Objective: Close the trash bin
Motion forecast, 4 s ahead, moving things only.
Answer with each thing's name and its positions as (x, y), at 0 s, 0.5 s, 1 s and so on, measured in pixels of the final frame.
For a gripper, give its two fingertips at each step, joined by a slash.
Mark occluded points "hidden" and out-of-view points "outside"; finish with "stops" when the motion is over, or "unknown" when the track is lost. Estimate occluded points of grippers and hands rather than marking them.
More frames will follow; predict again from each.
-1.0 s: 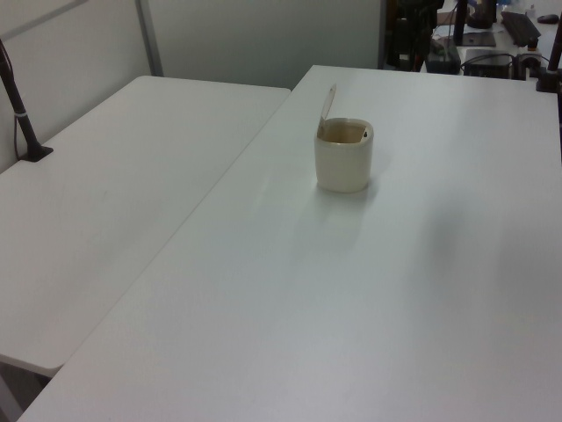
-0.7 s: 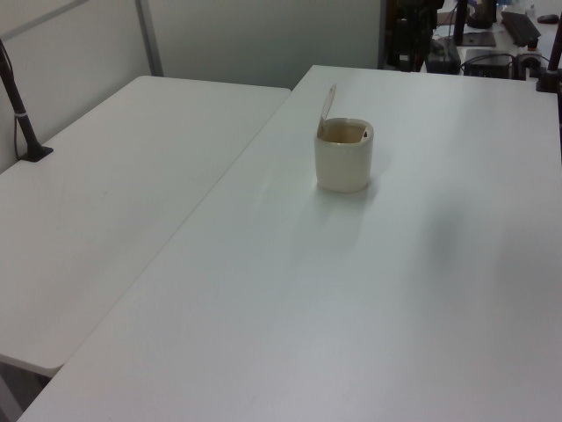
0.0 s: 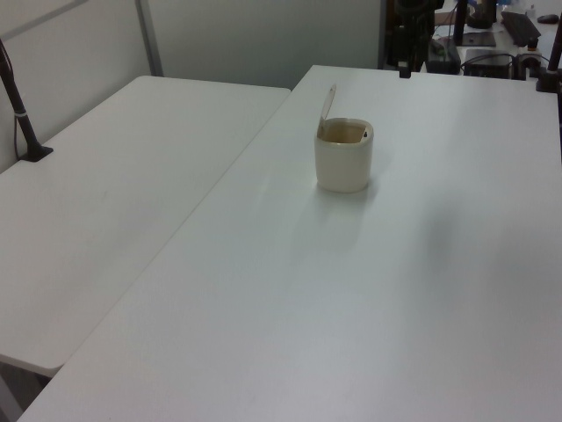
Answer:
gripper: (421, 62)/(405, 78) (374, 65)/(369, 71) (324, 64)/(324, 64) (315, 84)/(314, 84) (338, 109)/(338, 109) (341, 133)/(341, 133) (340, 134)/(340, 135) (349, 126)/(348, 126) (407, 72)/(401, 80)

